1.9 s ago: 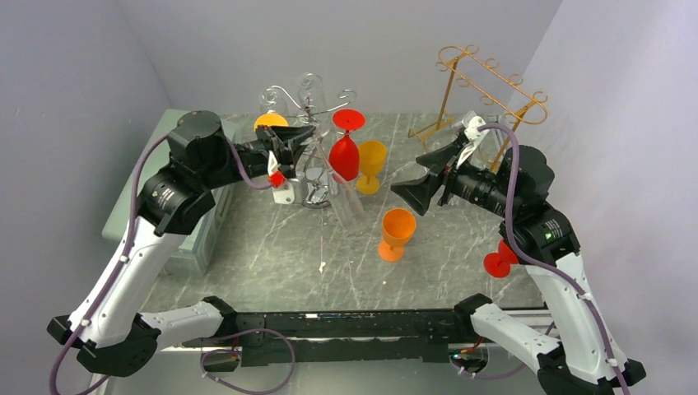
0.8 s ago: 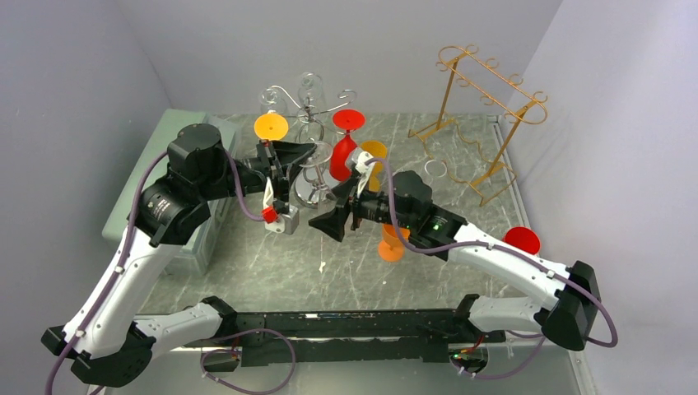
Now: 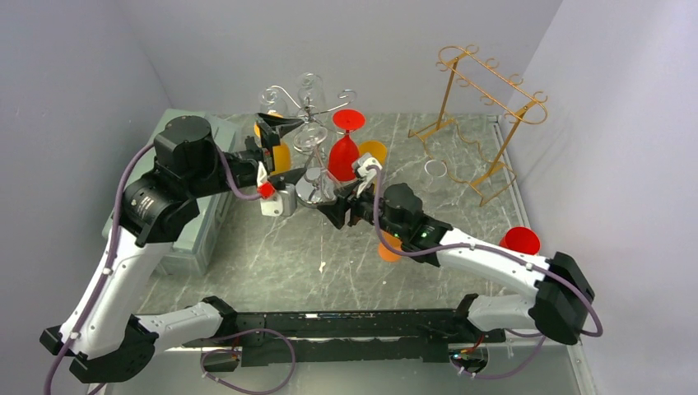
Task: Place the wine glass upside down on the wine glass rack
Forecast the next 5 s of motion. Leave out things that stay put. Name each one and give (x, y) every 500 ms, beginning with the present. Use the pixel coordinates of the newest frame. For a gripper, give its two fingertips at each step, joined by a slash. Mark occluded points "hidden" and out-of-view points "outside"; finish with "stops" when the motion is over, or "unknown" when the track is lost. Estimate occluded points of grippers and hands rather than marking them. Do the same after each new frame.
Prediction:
robot's left gripper: (303, 123)/(306, 169) (285, 135)/(291, 182) (284, 140)/(289, 186) (284, 141)/(289, 186) (284, 143)/(290, 188) (282, 126)/(294, 171) (271, 99)/(293, 141) (269, 98)/(292, 138) (277, 101)/(298, 139) (275, 101)/(297, 137) (260, 88)/(288, 121)
robot's right gripper: (319, 204)/(333, 192) (309, 199)/(323, 189) (304, 192)/(319, 184) (299, 188)/(314, 180) (294, 188)/(309, 179) (297, 193)/(311, 182) (303, 198)/(317, 186) (301, 196)/(315, 186) (301, 188)/(315, 178) (304, 189)/(319, 179) (305, 193)/(319, 183)

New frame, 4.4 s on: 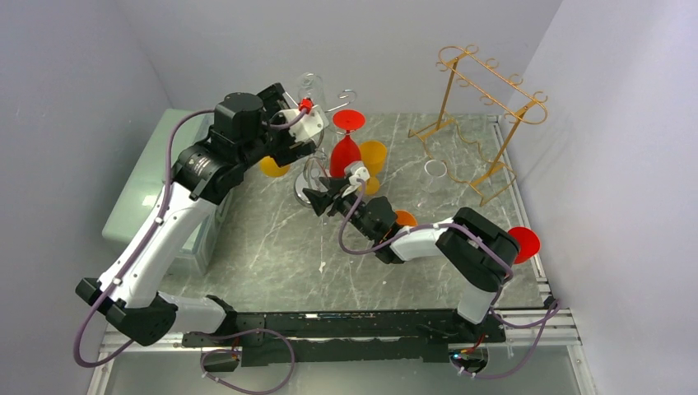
robot's left gripper: (276, 102)/(297, 138) (259, 85)/(289, 118) (267, 98)/(292, 129) (276, 102)/(300, 133) (278, 104)/(300, 135) (277, 105)/(300, 137) (268, 101)/(295, 131) (262, 100)/(290, 128) (260, 99)/(288, 127) (260, 99)/(288, 127) (269, 89)/(298, 114)
robot's right gripper: (304, 189)/(318, 178) (305, 193)/(319, 182) (305, 194)/(319, 183) (300, 192)/(319, 177) (297, 178)/(315, 163) (293, 168)/(303, 159) (289, 169)/(300, 159) (293, 170)/(304, 161) (297, 168)/(310, 160) (297, 175)/(314, 164) (295, 192)/(321, 173)

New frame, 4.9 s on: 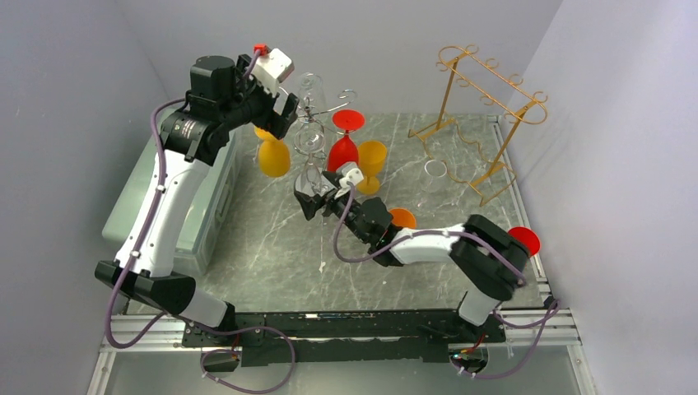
robot's left gripper: (267, 91)/(297, 116) (282, 90)/(307, 113) (289, 96)/(309, 117) (292, 103)/(307, 121) (292, 103)/(307, 120) (293, 103)/(306, 120) (295, 102)/(306, 115) (294, 90)/(305, 102) (284, 86)/(302, 110) (302, 97)/(313, 113) (309, 106)/(312, 110)
robot's right gripper: (294, 191)/(321, 173) (316, 175)/(346, 156) (354, 81)/(387, 80) (349, 87)/(360, 90) (345, 85)/(355, 88) (350, 88)/(359, 90) (352, 94)/(354, 95) (353, 98)/(356, 99) stops

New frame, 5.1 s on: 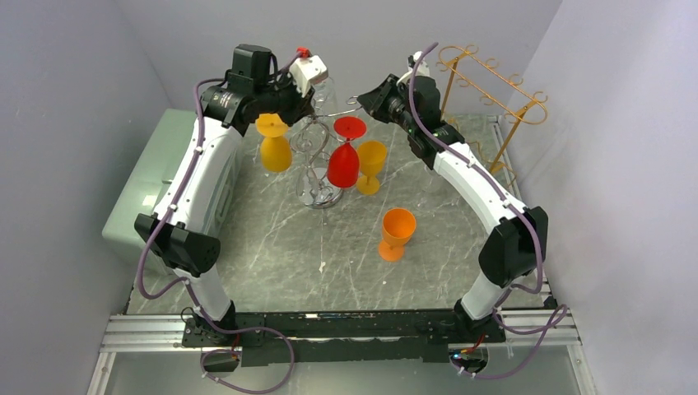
clear tall flute glass: (312, 158) (296, 160) (279, 153) (270, 144) (272, 146) stops
clear wine glass: (435, 178) (435, 178) hidden (435, 178) hidden hidden hidden (435, 178) (435, 178) (435, 171) (435, 150)
red plastic wine glass: (345, 154) (336, 160) (316, 163) (306, 156) (306, 159) stops
yellow plastic wine glass: (274, 143) (271, 136) (275, 123) (276, 113) stops
clear stemmed glass: (323, 101) (331, 103) (341, 108) stops
robot's left gripper: (309, 106)/(312, 110) (306, 105)/(309, 109) (302, 100)/(305, 104) (300, 91)/(303, 95) (298, 85)/(305, 95) (291, 78)/(305, 96) (281, 75)/(304, 103) (269, 97)/(292, 126) (255, 115)/(280, 146) (248, 121)/(275, 154) (253, 122)/(278, 156)
robot's right gripper: (359, 99)/(361, 100) (360, 107)/(362, 108) (355, 123)/(357, 124) (344, 149)/(344, 149) (347, 155)/(349, 155) (354, 144)/(363, 146) (365, 114)/(387, 119) (379, 124)/(408, 130) (410, 158)/(436, 161) (414, 170)/(433, 171) (429, 170)/(430, 170)

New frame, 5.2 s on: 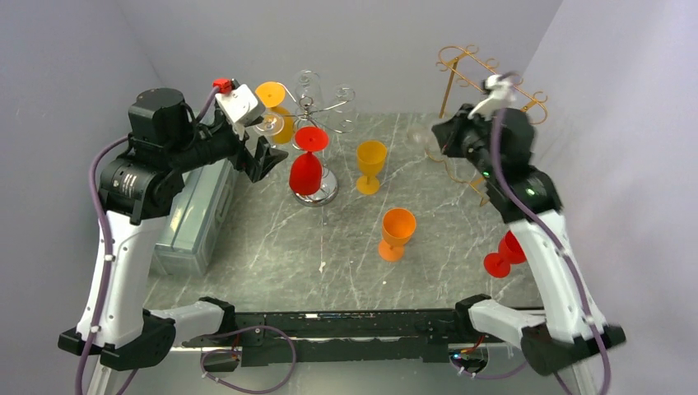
clear wine glass: (435, 140) (374, 87) (364, 95) (354, 102) (348, 118) (347, 138) (333, 163) (330, 163) (336, 167) (363, 154) (370, 142)
robot's left gripper: (263, 120)/(287, 153) (297, 108)/(315, 141) (303, 96)/(325, 124) (302, 102)/(325, 128) (314, 105)/(314, 105) (310, 98)/(310, 99) (310, 114)/(310, 114) (314, 126)/(314, 127) (315, 119)/(316, 146) (283, 96)/(301, 143) (246, 131)/(272, 170)
robot's right gripper: (436, 128)/(437, 128) (396, 85)/(396, 85) (374, 100)/(375, 100) (376, 99)/(376, 99) (364, 123)/(365, 123) (360, 172)/(379, 154) (359, 181)/(378, 160) (326, 193)/(337, 171) (334, 197)/(344, 180) (356, 181)/(375, 168) (360, 163)/(378, 155)

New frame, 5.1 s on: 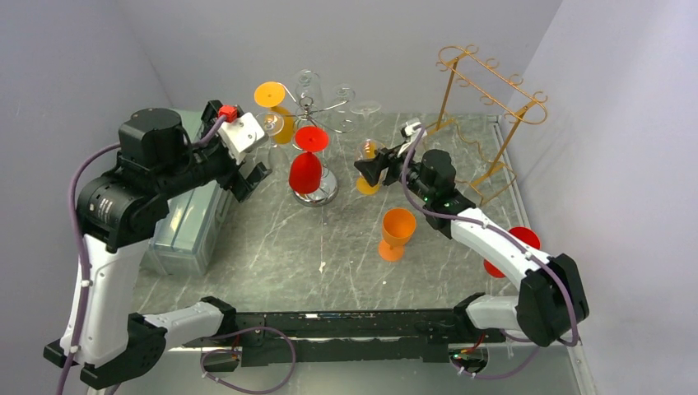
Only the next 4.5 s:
clear wine glass: (369, 139) (354, 133) (344, 132) (339, 136) (341, 141) (345, 144) (348, 147) (348, 150) (345, 142) (344, 139)
robot's left gripper: (244, 132)/(271, 170) (240, 134)/(267, 170) (236, 132)/(265, 167) (234, 132)/(263, 166) (230, 126)/(261, 160) (226, 125)/(258, 157) stops
robot's right gripper: (358, 161)/(375, 153) (345, 154)/(362, 146) (331, 160)/(346, 151) (325, 163)/(340, 151) (329, 167)/(344, 155) (337, 168)/(352, 156) (339, 172)/(354, 160) (337, 174)/(352, 162) (336, 181)/(356, 166) (367, 150)/(394, 146)

